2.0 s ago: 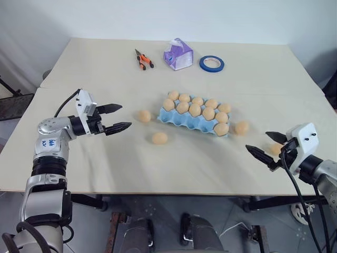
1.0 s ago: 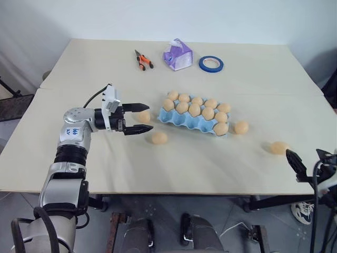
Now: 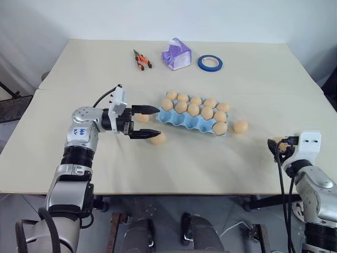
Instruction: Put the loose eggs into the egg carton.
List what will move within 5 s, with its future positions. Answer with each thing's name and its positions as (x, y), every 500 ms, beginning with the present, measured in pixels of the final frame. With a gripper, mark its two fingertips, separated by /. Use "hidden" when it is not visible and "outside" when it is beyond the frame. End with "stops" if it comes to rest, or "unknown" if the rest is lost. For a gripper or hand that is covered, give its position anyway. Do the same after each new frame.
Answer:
brown egg: (280, 144) (226, 122) (204, 119) (205, 121) (206, 122) (202, 121) (202, 121) (200, 121) stops
brown egg: (241, 126) (241, 125) (240, 124) hidden (240, 125) (236, 124) (237, 122) (240, 114) (190, 106) (174, 117) (172, 117)
brown egg: (158, 138) (157, 138) (156, 138) (156, 138) (157, 138) (155, 138) (154, 138) stops
brown egg: (142, 116) (141, 116) (141, 116) (140, 116) (142, 116) (139, 116) (138, 117) stops
left gripper: (160, 111)/(161, 133) (155, 108)/(158, 129) (150, 104)/(155, 126) (147, 103)/(152, 125) (141, 103)/(147, 123) (136, 101)/(142, 122) (134, 100)/(141, 121) (132, 100)/(139, 121) (129, 102)/(137, 122) (123, 103)/(133, 123) (123, 102)/(133, 122)
right gripper: (268, 139)/(287, 138) (215, 122)/(233, 117) (189, 117)/(208, 108) (204, 126)/(223, 114) (246, 149)/(267, 138) (249, 125)/(271, 120) (233, 118)/(252, 116) (232, 116)/(249, 113) (185, 107)/(202, 102) (175, 119)/(192, 106) (170, 115)/(186, 103)

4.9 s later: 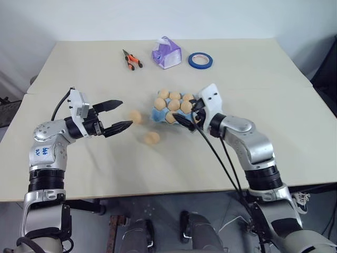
brown egg: (172, 117) (171, 117) (170, 117) (170, 117) (170, 117) (170, 117) (169, 117) (185, 108) (186, 117) (186, 119) (189, 120)
left gripper: (123, 102)/(133, 122) (123, 101)/(133, 121) (123, 101)/(133, 121) (122, 101)/(133, 121) (122, 101)/(133, 121) (122, 102)/(133, 122) (122, 102)/(133, 121) (122, 102)/(133, 121) (122, 102)/(134, 121) (123, 110)/(136, 128) (123, 121)/(138, 137)
right gripper: (172, 114)/(189, 101) (161, 121)/(176, 111) (163, 113)/(170, 108) (163, 116)/(171, 108) (163, 118)/(171, 107) (162, 119)/(171, 107) (163, 117)/(171, 106) (174, 110)/(183, 101) (175, 117)/(188, 104) (183, 129)/(195, 112) (194, 141)/(203, 119)

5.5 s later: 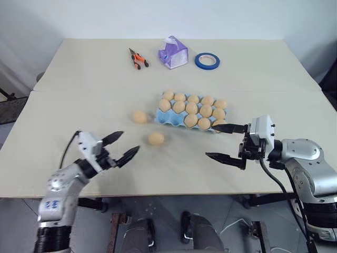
brown egg: (156, 139) (158, 139) (163, 136) (178, 116) (181, 116) (179, 118) stops
brown egg: (140, 117) (141, 117) (143, 116) (144, 116) (143, 115) (143, 116) (143, 116) (144, 117) (142, 117) (145, 112) (158, 111)
left gripper: (124, 132)/(140, 146) (149, 129)/(164, 142) (159, 130)/(170, 137) (174, 111)/(186, 116) (178, 106)/(193, 111) (159, 118)/(173, 129) (119, 131)/(132, 145) (127, 107)/(140, 121) (139, 107)/(152, 120) (143, 106)/(156, 117) (157, 102)/(168, 116)
right gripper: (205, 153)/(211, 127) (204, 150)/(212, 125) (204, 147)/(212, 122) (204, 145)/(213, 121) (209, 142)/(222, 120) (216, 142)/(230, 121) (220, 144)/(234, 123) (219, 143)/(232, 123) (218, 148)/(232, 128) (219, 148)/(234, 129) (221, 149)/(236, 129)

